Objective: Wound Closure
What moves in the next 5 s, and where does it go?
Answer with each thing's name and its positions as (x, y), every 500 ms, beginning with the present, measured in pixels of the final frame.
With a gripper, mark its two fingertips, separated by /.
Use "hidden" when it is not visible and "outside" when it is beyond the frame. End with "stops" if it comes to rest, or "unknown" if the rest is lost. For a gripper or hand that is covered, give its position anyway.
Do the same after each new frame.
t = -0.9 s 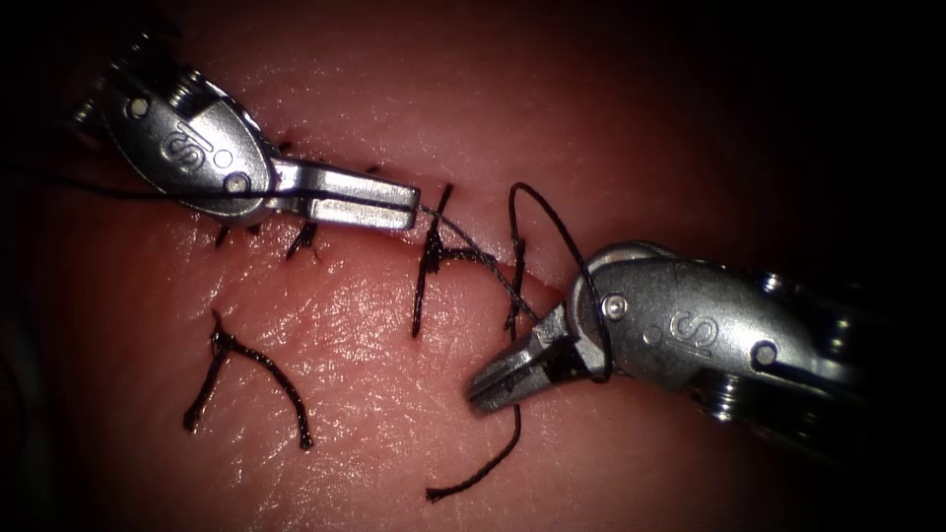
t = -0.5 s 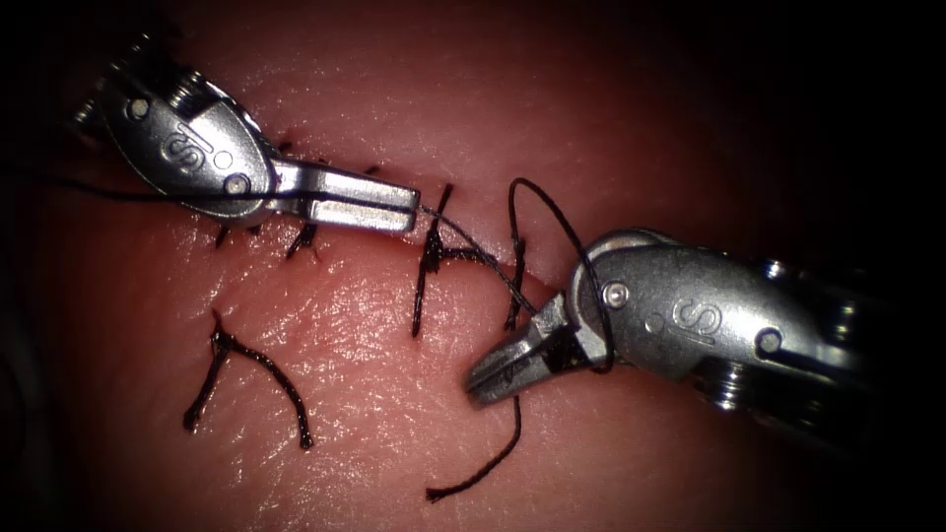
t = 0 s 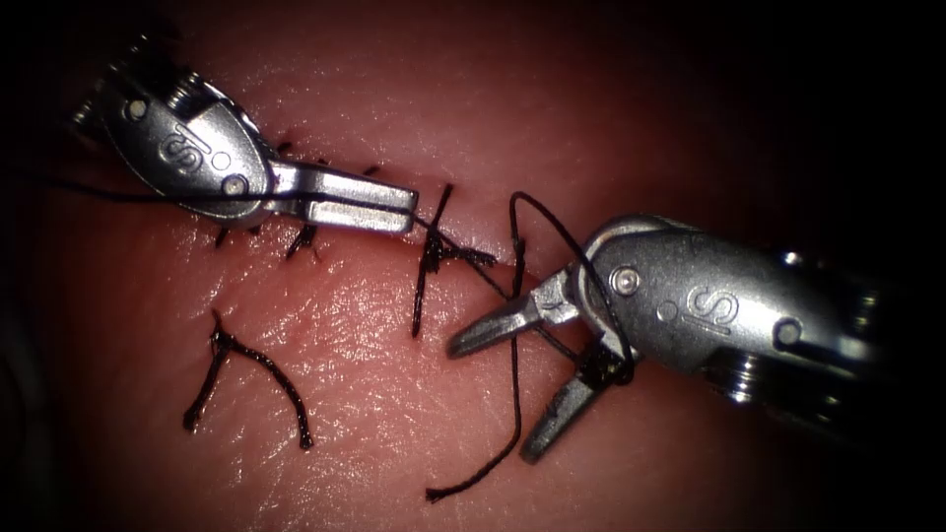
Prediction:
long black suture thread: (480, 273) (462, 292) (451, 303) (451, 303) (455, 299) (469, 300) (487, 314) (506, 328) (503, 324) stops
knotted black suture scrap: (244, 377) (244, 377) (244, 377) (244, 377) (244, 377) (235, 387) (212, 411) (189, 436) stops
left gripper: (415, 201)/(411, 223) (411, 207)/(405, 230) (407, 213)/(402, 235) (406, 216)/(402, 239) (406, 218)/(401, 241) (407, 269)/(401, 291) (407, 392)/(401, 411) (408, 514)/(402, 530) outside outside outside
right gripper: (449, 350)/(528, 458) (420, 416)/(501, 504) (412, 467)/(477, 529) (434, 491)/(463, 521) (448, 484)/(465, 501) (468, 424)/(484, 444) (505, 334)/(517, 356) (541, 244)/(551, 267) (534, 222)/(545, 245) (526, 201)/(538, 222) (520, 183)/(531, 204)

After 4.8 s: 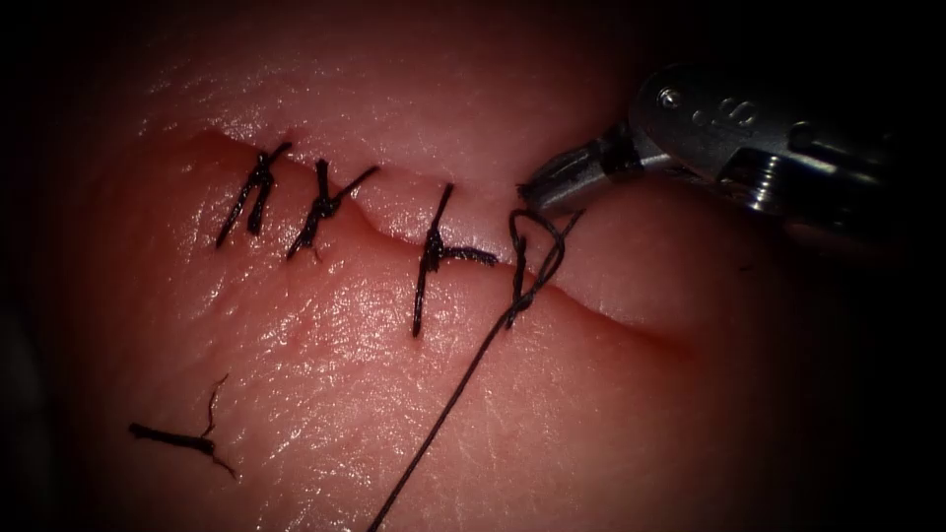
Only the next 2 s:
long black suture thread: (500, 318) (492, 327) (483, 337) (474, 343) (471, 343)
right gripper: (522, 188)/(534, 208) (516, 175)/(527, 196) (509, 168)/(519, 190) (500, 168)/(509, 190) (495, 166)/(504, 188)

